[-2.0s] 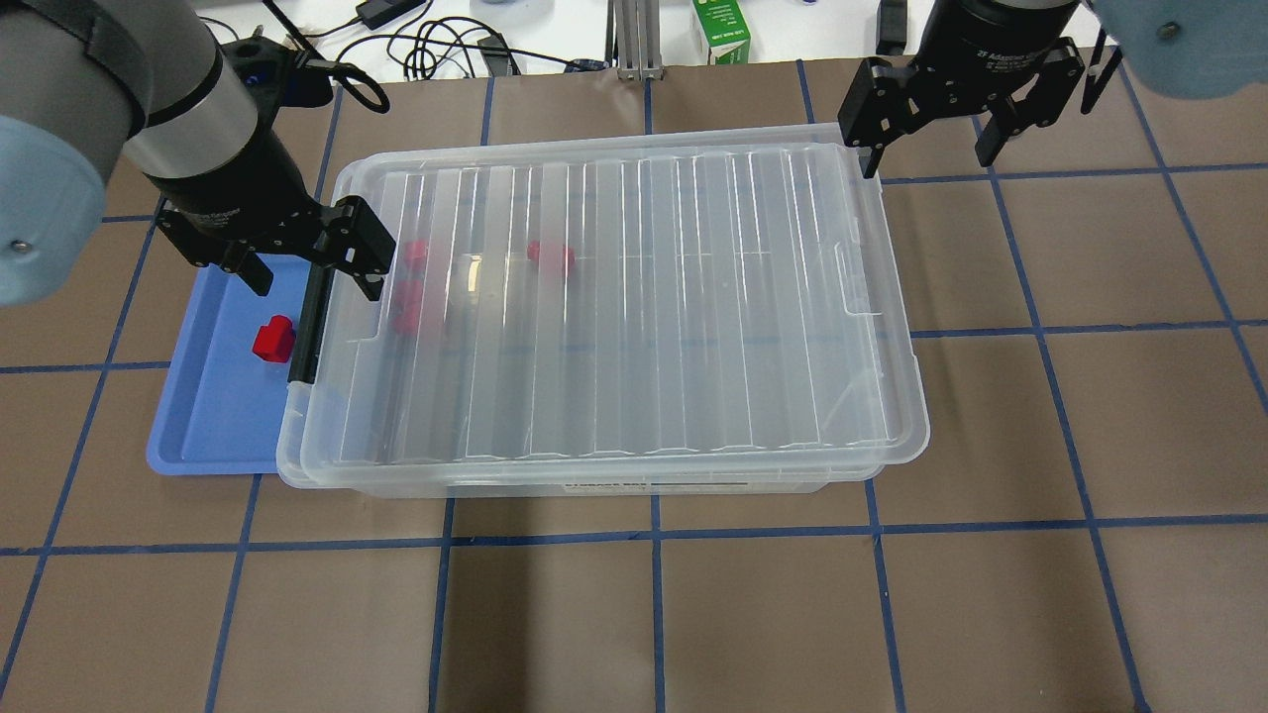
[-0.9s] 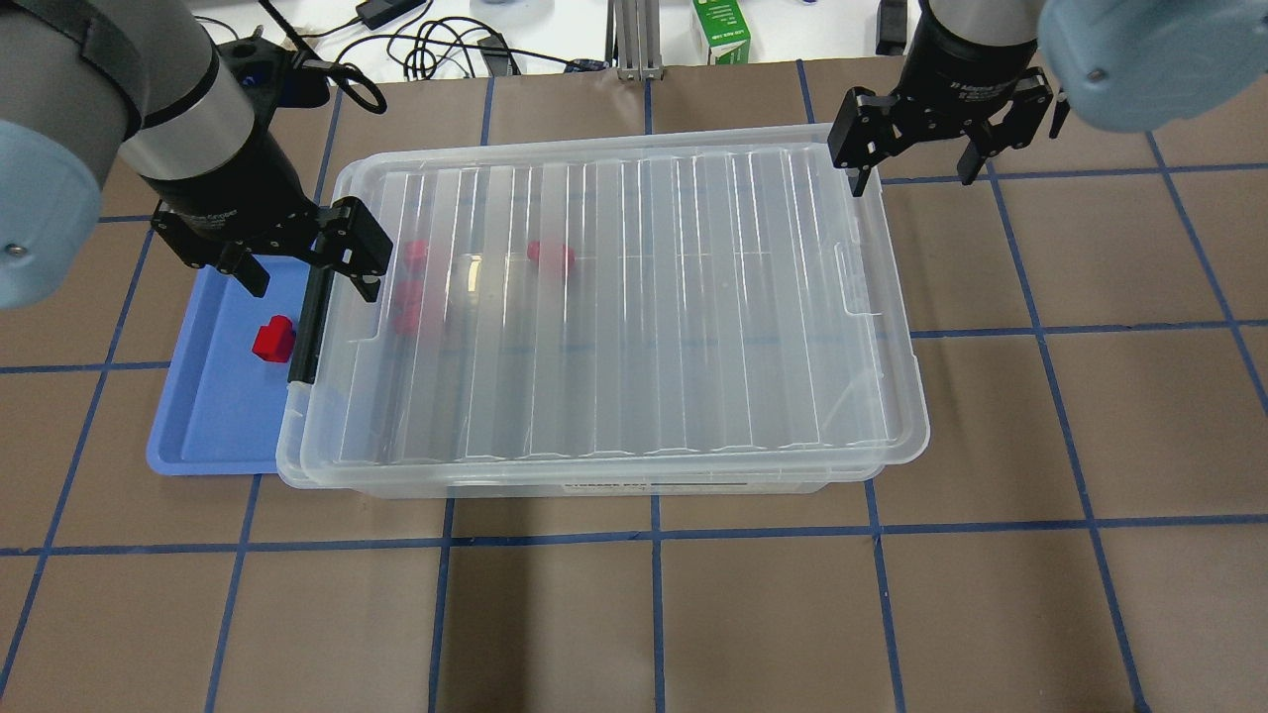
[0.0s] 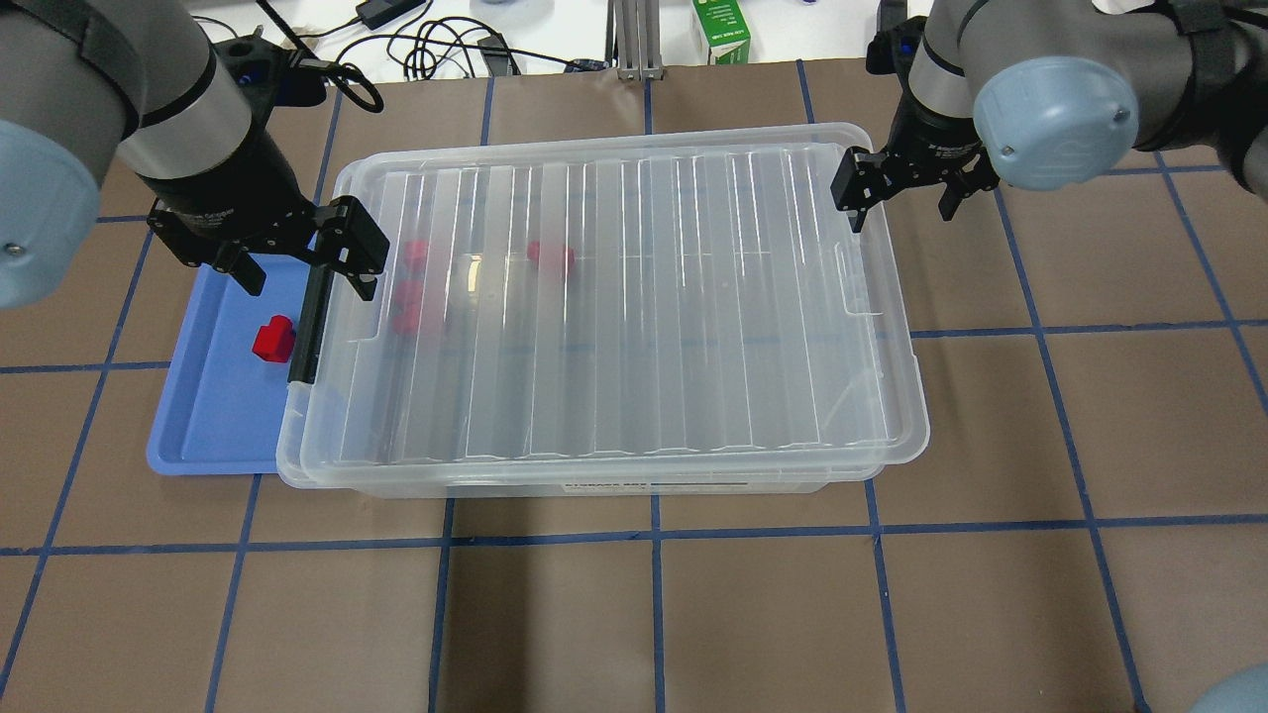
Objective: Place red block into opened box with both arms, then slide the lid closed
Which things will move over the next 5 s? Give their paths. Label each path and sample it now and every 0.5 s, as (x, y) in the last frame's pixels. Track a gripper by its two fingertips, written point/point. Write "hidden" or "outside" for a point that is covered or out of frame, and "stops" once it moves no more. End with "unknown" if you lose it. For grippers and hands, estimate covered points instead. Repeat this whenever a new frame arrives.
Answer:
clear plastic lid: (610, 301) (616, 301) (630, 301) (675, 299) (722, 297) (761, 297) (799, 297) (820, 297) stops
robot's left gripper: (262, 288)/(364, 292) (257, 289)/(360, 294) (259, 291)/(361, 296) (237, 289)/(340, 293) (161, 289)/(260, 288) (85, 298)/(173, 298) (125, 312)/(202, 312) (169, 325)/(238, 325) (200, 341)/(264, 340) (220, 351)/(282, 350) (237, 359)/(284, 358)
robot's right gripper: (856, 223)/(940, 213) (865, 237)/(946, 227) (884, 236)/(965, 224) (927, 231)/(1007, 217) (980, 228)/(1059, 212) (1019, 227)/(1098, 211) (1056, 232)/(1134, 213) (1083, 236)/(1161, 217) (1087, 235)/(1165, 216) (1107, 208)/(1193, 187) (1166, 185)/outside

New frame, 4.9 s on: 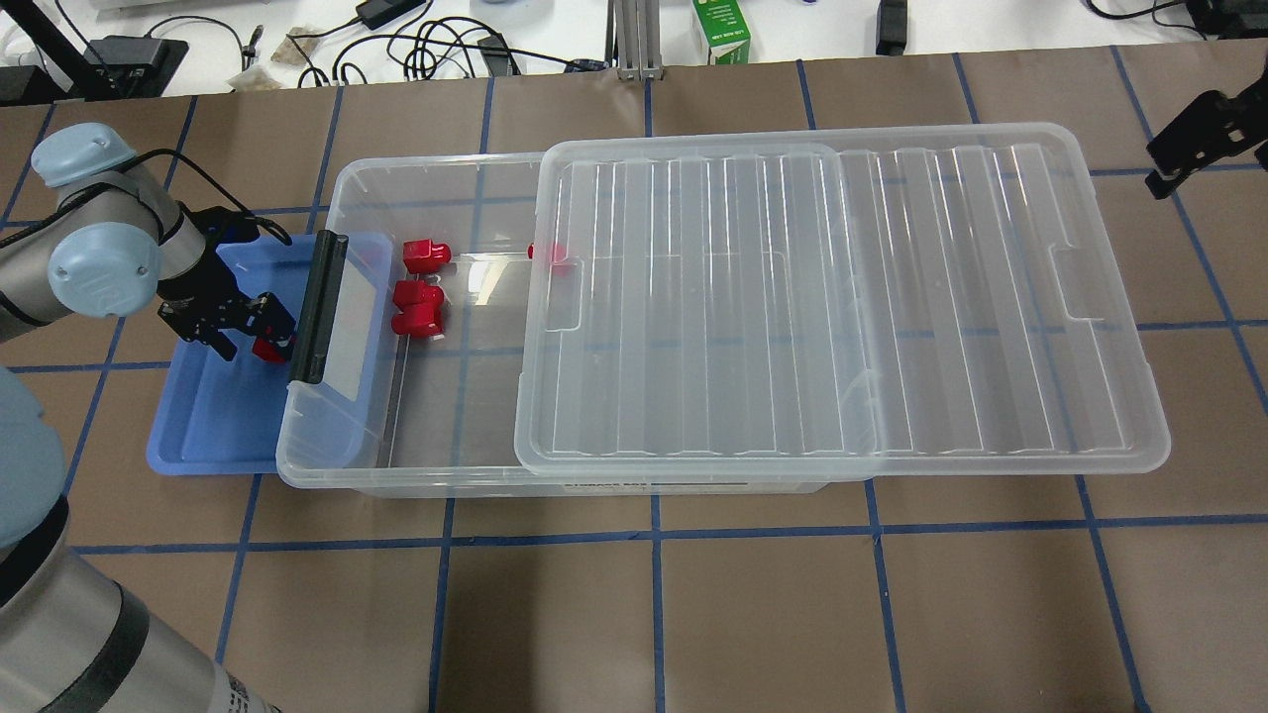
red block: (273, 339) (261, 325) (229, 283) (289, 287) (353, 293) (414, 301) (439, 323) (452, 333) (460, 341) stops
robot's left gripper: (233, 358)/(285, 357) (247, 346)/(270, 346) (206, 288)/(230, 289) (225, 238)/(253, 238) (350, 258)/(379, 256) (407, 314)/(435, 313) (436, 342)/(462, 340) (447, 353)/(472, 351) (452, 361)/(476, 359) (450, 362)/(480, 359) (414, 323)/(483, 317)
robot's right gripper: (1157, 188)/(1259, 164) (1183, 175)/outside (1059, 167)/(1172, 152) (927, 168)/(1038, 163) (916, 165)/(1027, 160) (916, 167)/(1026, 162) (913, 170)/(1023, 165) (914, 169)/(1023, 163) (917, 165)/(1026, 160) (922, 163)/(1031, 157) (1018, 157)/(1127, 146)

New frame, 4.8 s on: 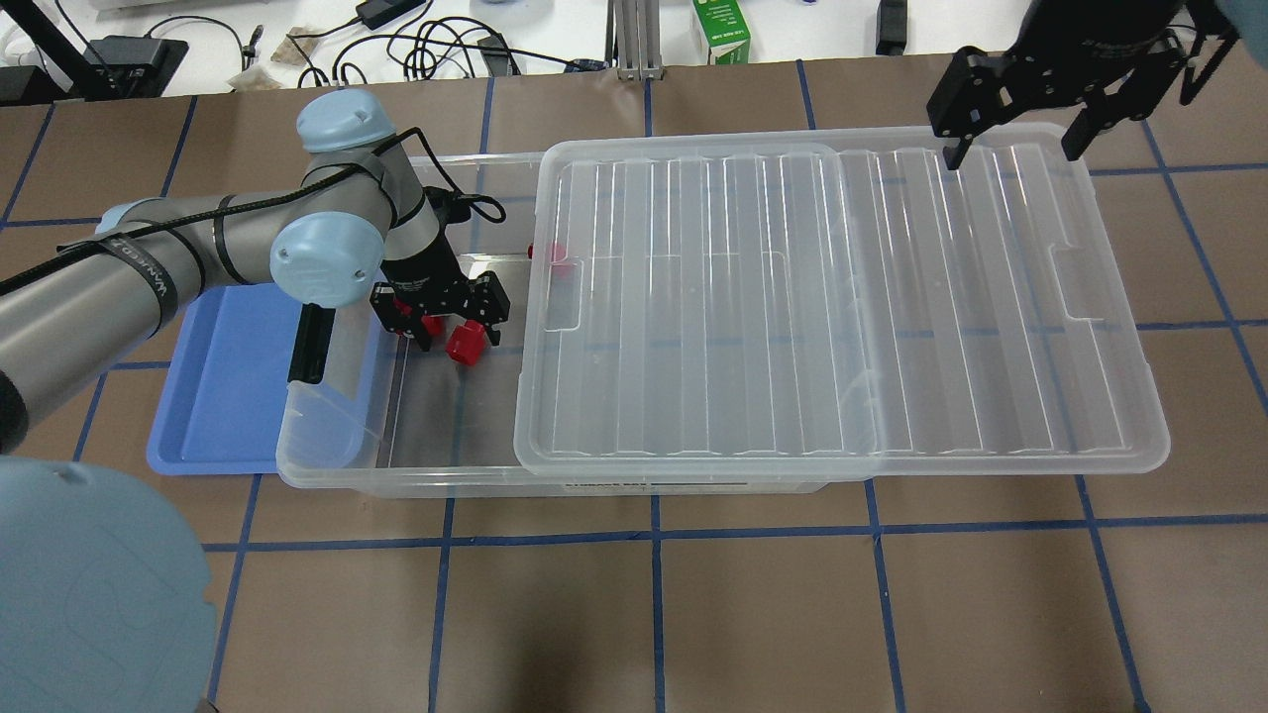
clear plastic lid: (826, 297) (826, 297) (826, 297) (826, 297) (806, 297) (761, 297) (689, 300) (614, 303) stops
robot's left gripper: (430, 347)/(490, 341) (380, 281)/(456, 275) (300, 232)/(394, 229) (267, 251)/(371, 246) (269, 268)/(374, 262) (269, 281)/(375, 276) stops
robot's right gripper: (956, 160)/(1066, 152) (1113, 164)/(1221, 151) (1180, 226)/outside (1133, 276)/(1218, 265) (1108, 276)/(1193, 270) (1038, 266)/(1121, 262) (958, 263)/(1042, 261) (901, 266)/(984, 262) (896, 254)/(979, 248) (939, 200)/(1035, 192) (967, 182)/(1078, 175)

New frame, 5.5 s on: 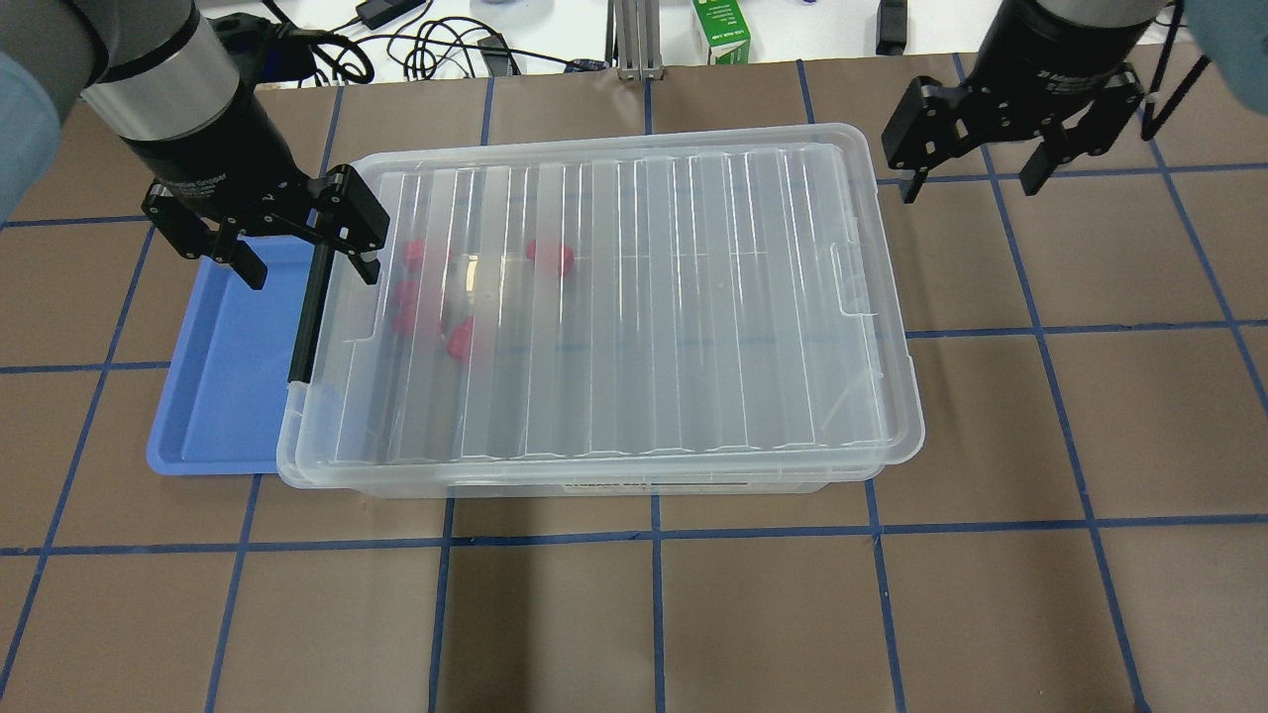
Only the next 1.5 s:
robot's right gripper: (881, 201)/(991, 194) (858, 197)/(966, 189) (852, 187)/(959, 179) (856, 186)/(963, 178)

